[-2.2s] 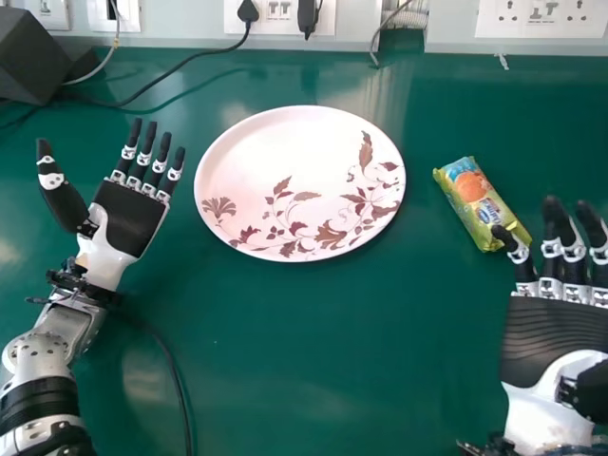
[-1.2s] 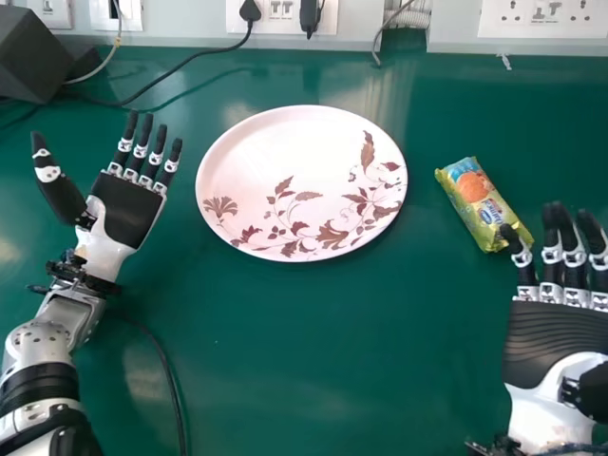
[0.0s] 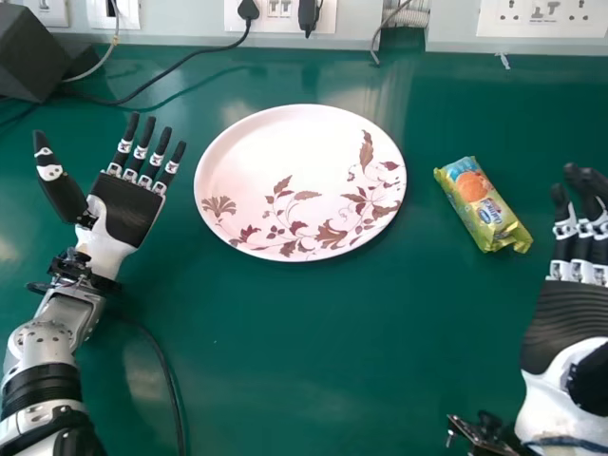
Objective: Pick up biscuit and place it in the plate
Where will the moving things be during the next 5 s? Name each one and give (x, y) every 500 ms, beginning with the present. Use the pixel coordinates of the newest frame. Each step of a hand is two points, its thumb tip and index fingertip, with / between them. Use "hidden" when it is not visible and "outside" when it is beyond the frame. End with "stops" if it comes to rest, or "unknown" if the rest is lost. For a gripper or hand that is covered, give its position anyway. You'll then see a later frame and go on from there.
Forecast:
left robot hand: (38, 134)/(135, 115) (39, 134)/(135, 115) (40, 134)/(136, 115) (41, 134)/(136, 115) (41, 133)/(136, 115) (40, 132)/(135, 113) (38, 131)/(134, 112) (36, 129)/(133, 110) (37, 128)/(134, 107) (38, 126)/(135, 105) (39, 124)/(136, 103)
right robot hand: (606, 233)/(588, 172) (582, 226)/(581, 159) (556, 220)/(574, 146) (530, 214)/(566, 133) (494, 198)/(558, 126) (468, 184)/(547, 116) (446, 171)/(536, 106) (423, 158)/(524, 95) (424, 161)/(523, 101) (430, 168)/(526, 110) (436, 175)/(528, 120)

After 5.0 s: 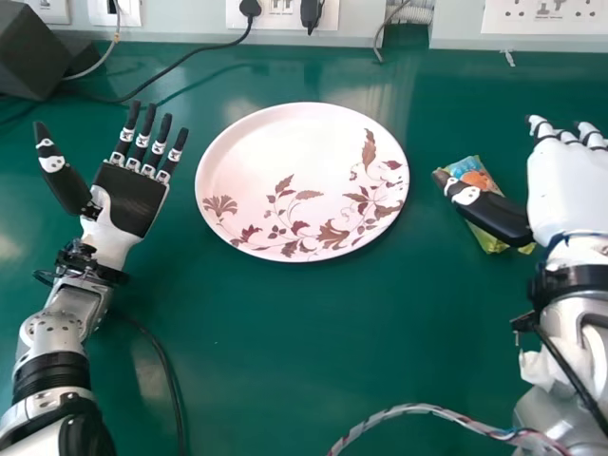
yellow biscuit packet: (482, 204) (482, 204) (482, 204) (482, 204) (482, 204) (482, 204) (480, 201) (478, 198) (485, 194) (491, 191) (498, 191)
left robot hand: (39, 124)/(136, 103) (38, 124)/(134, 100) (37, 124)/(133, 97) (37, 124)/(132, 96) (36, 125)/(131, 95) (36, 125)/(131, 95) (35, 126)/(131, 96) (34, 127)/(130, 97) (36, 132)/(128, 98) (37, 135)/(126, 97) (39, 137)/(124, 98)
right robot hand: (436, 175)/(528, 120) (434, 185)/(520, 133) (431, 196)/(511, 147) (431, 207)/(507, 161) (436, 218)/(509, 178) (441, 230)/(510, 194) (440, 224)/(509, 190) (440, 218)/(508, 187) (460, 207)/(515, 186) (474, 202)/(521, 187) (483, 201)/(525, 188)

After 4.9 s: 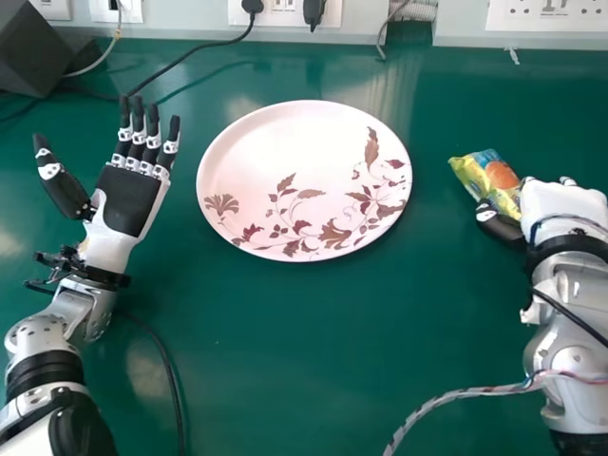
yellow biscuit packet: (497, 191) (502, 192) (506, 194) (510, 193) (515, 189) (517, 181) (518, 168) (519, 155) (506, 136) (477, 112) (447, 96)
left robot hand: (38, 136)/(123, 97) (44, 141)/(128, 104) (51, 147)/(132, 111) (50, 149)/(130, 111) (49, 150)/(127, 111) (47, 148)/(124, 107) (49, 147)/(127, 106) (51, 145)/(129, 105) (52, 143)/(131, 103) stops
right robot hand: (483, 201)/(524, 188) (486, 200)/(529, 189) (489, 199)/(533, 191) (492, 196)/(537, 189) (495, 191)/(541, 185) (497, 184)/(545, 177) (498, 172)/(547, 162) (498, 161)/(550, 148) (486, 143)/(541, 127) (459, 125)/(514, 106) (430, 113)/(485, 92)

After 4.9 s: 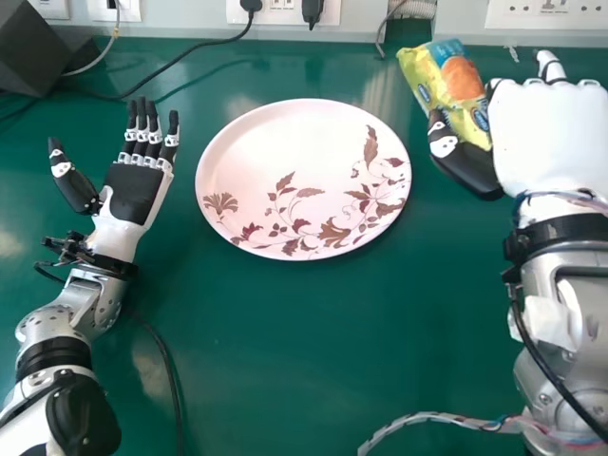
yellow biscuit packet: (452, 97) (426, 94) (394, 98) (360, 102) (343, 120) (328, 128) (324, 144) (320, 159) (320, 167) (320, 171) (318, 175)
left robot hand: (53, 140)/(132, 102) (53, 140)/(129, 102) (51, 138)/(128, 100) (47, 135)/(128, 97) (48, 133)/(127, 95) (47, 131)/(125, 93) (43, 129)/(121, 89) (38, 126)/(117, 84) (37, 124)/(116, 83) (38, 123)/(118, 84) (42, 123)/(123, 86)
right robot hand: (435, 113)/(490, 92) (410, 111)/(462, 89) (381, 116)/(429, 93) (349, 119)/(393, 96) (333, 134)/(372, 112) (320, 142)/(358, 122) (317, 157)/(352, 137) (314, 172)/(346, 152) (315, 179)/(345, 159) (314, 183)/(345, 163) (311, 187)/(343, 163)

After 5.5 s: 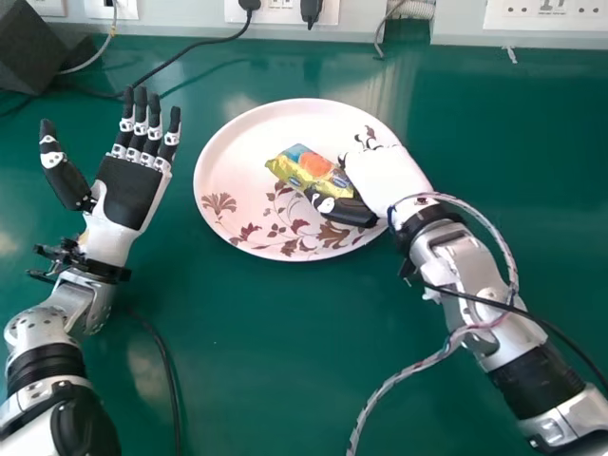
left robot hand: (46, 123)/(128, 88) (41, 118)/(130, 84) (40, 114)/(133, 81) (41, 110)/(138, 78) (45, 108)/(143, 79) (54, 110)/(148, 85) (63, 109)/(154, 86) stops
right robot hand: (308, 191)/(341, 163) (306, 201)/(339, 171) (306, 205)/(340, 169) (307, 198)/(344, 150) (312, 188)/(353, 131) (321, 172)/(369, 109) (341, 159)/(398, 99) (356, 153)/(417, 90) (372, 150)/(444, 72) (391, 152)/(467, 72) (418, 157)/(492, 78)

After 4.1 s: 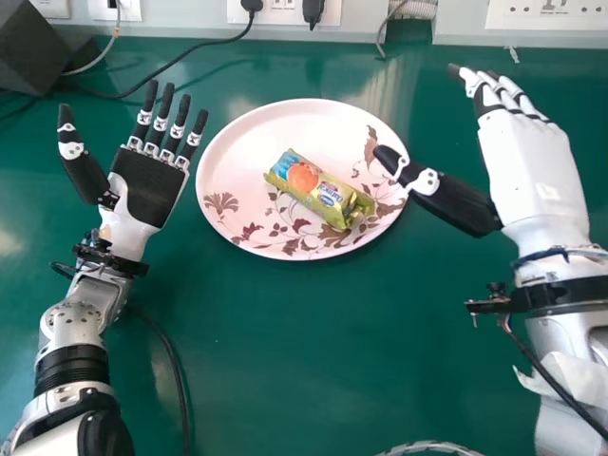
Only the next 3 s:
right robot hand: (375, 150)/(450, 68) (395, 153)/(472, 73) (430, 158)/(499, 80) (488, 168)/(535, 90) (545, 177)/(571, 100) (580, 197)/(586, 125) (606, 214)/(599, 145)

